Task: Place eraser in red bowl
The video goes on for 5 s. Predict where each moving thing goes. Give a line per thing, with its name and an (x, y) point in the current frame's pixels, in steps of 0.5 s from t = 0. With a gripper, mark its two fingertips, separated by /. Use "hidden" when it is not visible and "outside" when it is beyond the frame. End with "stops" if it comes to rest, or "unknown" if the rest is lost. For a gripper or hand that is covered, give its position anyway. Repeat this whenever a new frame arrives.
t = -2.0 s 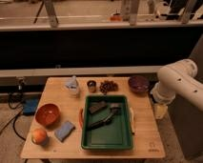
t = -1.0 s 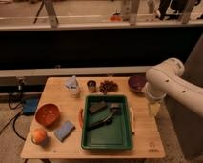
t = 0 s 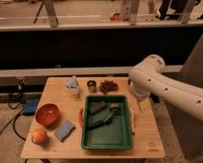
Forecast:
robot's right gripper: (141, 111)/(129, 90) (135, 108)/(121, 88) (130, 105)/(114, 87) (121, 101)/(109, 89) (109, 95)/(107, 93) (102, 95)/(100, 95) (99, 98)/(97, 97) (98, 102)/(97, 101) (99, 106)/(99, 105) (101, 107)/(100, 106) (102, 111)/(97, 102)

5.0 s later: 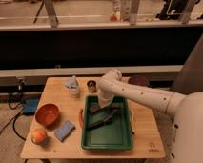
robot's right gripper: (102, 111)/(97, 102) (104, 115)/(93, 98) (103, 115)/(92, 99) (103, 115)/(92, 99) (102, 114)/(92, 101) (101, 115)/(91, 102) (100, 115)/(90, 103) (100, 117)/(91, 104) (99, 115)/(93, 107) (97, 112)/(95, 110) (95, 113)/(94, 111)

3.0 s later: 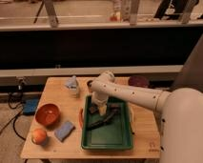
dark rectangular eraser: (98, 107) (97, 108) (97, 108) (96, 108) (96, 109) (95, 109) stops
robot's right gripper: (100, 115)/(90, 103) (100, 117)/(91, 104) (99, 115)/(93, 107) (97, 112)/(95, 110) (95, 113)/(94, 111) (93, 114)/(92, 112) (92, 114)/(90, 112) (92, 115)/(90, 113) (91, 115)/(89, 114) (89, 115)/(87, 113) (91, 112)/(89, 110)

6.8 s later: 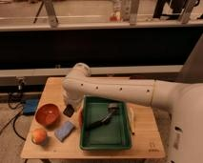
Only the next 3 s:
dark rectangular eraser: (72, 107) (65, 108) (59, 109) (54, 110) (49, 111) (47, 112) (47, 112)
robot's right gripper: (69, 108)/(68, 108) (64, 109)/(63, 108) (57, 110)/(55, 109) (51, 111)/(50, 110) (45, 112)/(44, 112) (43, 113)/(42, 112) (42, 112)/(41, 112)

